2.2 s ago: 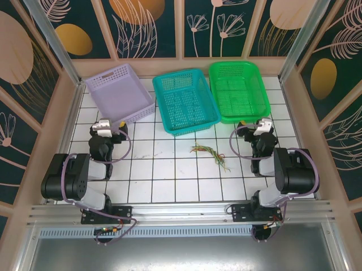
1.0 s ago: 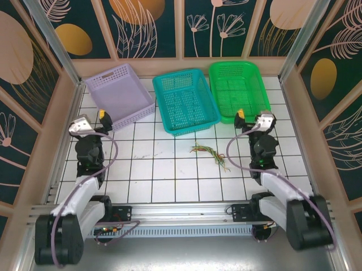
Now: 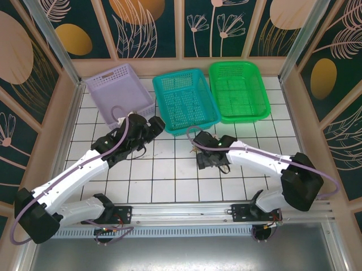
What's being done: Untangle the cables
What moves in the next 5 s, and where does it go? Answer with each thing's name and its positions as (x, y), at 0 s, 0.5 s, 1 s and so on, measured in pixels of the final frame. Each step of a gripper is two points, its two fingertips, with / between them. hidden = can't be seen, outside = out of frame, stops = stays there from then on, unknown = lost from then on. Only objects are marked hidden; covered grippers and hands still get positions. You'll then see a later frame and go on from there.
multicolored cable bundle: (213, 154) (213, 154) (204, 156) (192, 150) (183, 149) (180, 147) (177, 144) hidden hidden (182, 125) (176, 121)
green cable: hidden (214, 155) (205, 157) (194, 153) (184, 153) (182, 150) (178, 148) hidden hidden (186, 130) (179, 125)
robot's left gripper: (146, 137)/(160, 123) (146, 137)/(160, 124) (147, 137)/(161, 124) (164, 148)/(176, 131) (170, 143)/(177, 133) (170, 133)/(172, 131) (168, 125)/(170, 123) (166, 123)/(168, 121) (169, 120)/(171, 118) (171, 111)/(174, 109) (175, 108)/(177, 108)
robot's right gripper: (204, 162)/(223, 158) (208, 157)/(224, 155) (210, 159)/(212, 159) (193, 151)/(194, 151) (182, 151)/(182, 151) (177, 152)/(178, 152) (178, 140)/(184, 142) (169, 142)/(187, 131) (173, 142)/(185, 135) (181, 134)/(183, 134) (181, 137)/(181, 138)

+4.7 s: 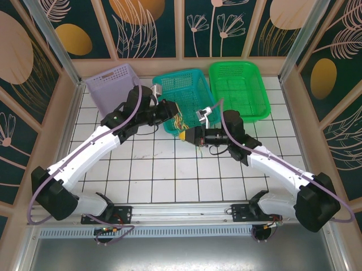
multicolored cable bundle: (182, 125) (172, 117) (170, 117) (170, 117) (172, 117) (177, 116) (175, 113) (180, 114) (186, 108) (191, 100) (186, 106)
green cable: (186, 130) (173, 121) (172, 120) (172, 119) hidden (179, 120) (178, 117) (183, 120) (189, 116) (193, 108) (188, 111)
robot's left gripper: (174, 109)/(176, 107) (163, 99)/(165, 98) (161, 105)/(163, 104) (158, 105)/(161, 103) (160, 101)/(162, 99) (170, 100)/(172, 99) (167, 97)/(168, 96) (168, 94)/(170, 93) (176, 97)/(178, 98) (159, 91)/(169, 81) (165, 109)/(172, 91)
robot's right gripper: (180, 136)/(181, 136) (183, 123)/(191, 126) (163, 136)/(180, 123) (168, 128)/(181, 117) (178, 117)/(178, 117) (185, 124)/(185, 123) (174, 116)/(189, 109) (173, 118)/(174, 118) (178, 128)/(179, 128) (191, 117)/(193, 117) (197, 113)/(199, 112)

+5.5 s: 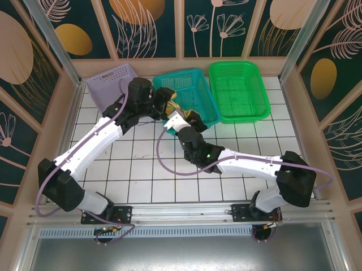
multicolored cable bundle: (181, 112) (178, 111) (178, 118) (183, 114) (180, 110) (178, 109) (178, 109) (182, 105) (186, 100) (183, 102) (185, 106)
green cable: (183, 114) (181, 114) (183, 125) (187, 122) (183, 118) (182, 117) (183, 118) (186, 115) (189, 110) (186, 112) (187, 115)
robot's left gripper: (172, 108)/(174, 95) (169, 94)/(169, 92) (176, 94)/(177, 93) (151, 76)/(158, 71) (172, 105)/(178, 97) (176, 101)/(176, 100) (176, 99)/(176, 99) (165, 90)/(170, 91) (174, 102)/(179, 100) (183, 106)/(185, 106) (184, 109)/(184, 109)
robot's right gripper: (190, 112)/(192, 111) (179, 116)/(180, 114) (174, 130)/(174, 130) (183, 131)/(184, 131) (183, 118)/(185, 118) (180, 123)/(181, 123) (177, 126)/(178, 126) (184, 121)/(185, 122) (183, 117)/(184, 118) (181, 118)/(181, 119) (192, 109)/(196, 114)

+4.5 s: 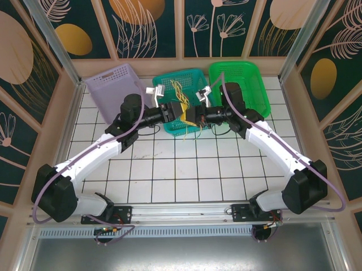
multicolored cable bundle: (183, 102) (185, 106) (186, 108) (185, 110) (185, 111) (185, 112) (194, 117) (211, 129) (225, 150) (233, 156) (232, 156)
green cable: (186, 112) (187, 114) (187, 116) (186, 118) (186, 119) (186, 122) (198, 161) stops
robot's left gripper: (182, 107)/(186, 106) (183, 108)/(183, 108) (185, 111)/(185, 111) (184, 112)/(184, 112) (181, 115)/(181, 115) (179, 115)/(179, 115) (168, 112)/(176, 110) (171, 123)/(175, 121) (189, 151)/(191, 150) (183, 139)/(187, 136) (171, 137)/(177, 133)
robot's right gripper: (181, 119)/(182, 120) (192, 110)/(196, 115) (189, 111)/(192, 115) (189, 116)/(189, 116) (195, 116)/(195, 116) (195, 116)/(195, 116) (197, 120)/(198, 120) (215, 133)/(215, 133) (228, 154)/(228, 154) (234, 154)/(237, 156) (211, 156)/(220, 156)

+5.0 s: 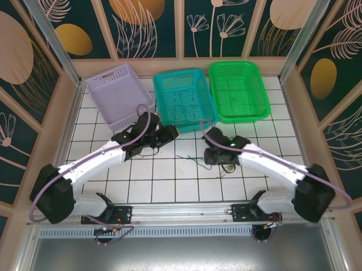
green cable: (198, 161) (198, 161) (198, 161) (198, 161) (195, 151) (192, 141) (191, 139) (190, 138) (191, 135) (191, 124) (193, 124)
robot's left gripper: (170, 137)/(177, 133) (162, 137)/(169, 132) (166, 136)/(173, 132) (168, 136)/(174, 132) (168, 136)/(173, 132) (175, 128)/(182, 122) (177, 120)/(182, 115) (179, 117)/(186, 110) (182, 113)/(182, 113) (170, 117)/(170, 117) (171, 122)/(171, 122)
robot's right gripper: (210, 158)/(218, 157) (202, 164)/(209, 161) (204, 161)/(211, 159) (203, 163)/(207, 162) (201, 160)/(201, 160) (197, 141)/(197, 141) (196, 139)/(196, 139) (196, 139)/(196, 139) (200, 134)/(200, 134) (213, 118)/(213, 118) (216, 118)/(216, 118)

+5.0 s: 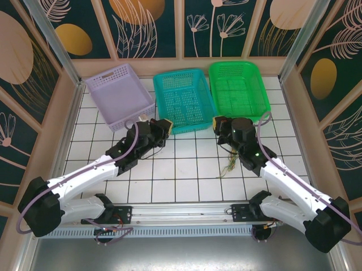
multicolored cable bundle: (232, 156) (232, 156) (232, 156) (232, 156) (232, 156) (231, 156) (228, 154) (226, 152) (217, 148) (205, 148) (200, 150)
green cable: (193, 124) (220, 114) (240, 82) (227, 98) stops
robot's left gripper: (171, 122)/(171, 122) (168, 115)/(170, 103) (155, 117)/(161, 106) (158, 119)/(164, 109) (169, 122)/(177, 115) (179, 138)/(187, 134) (176, 143)/(184, 139) (177, 143)/(185, 140) (179, 142)/(187, 139) (190, 134)/(196, 132) (186, 133)/(194, 128)
robot's right gripper: (216, 118)/(216, 119) (236, 109)/(236, 109) (252, 94)/(252, 94) (249, 88)/(246, 103) (252, 114)/(256, 129) (233, 154)/(241, 161) (230, 152)/(231, 153) (227, 151)/(234, 157) (218, 144)/(218, 144) (207, 151)/(207, 151) (202, 145)/(202, 145)

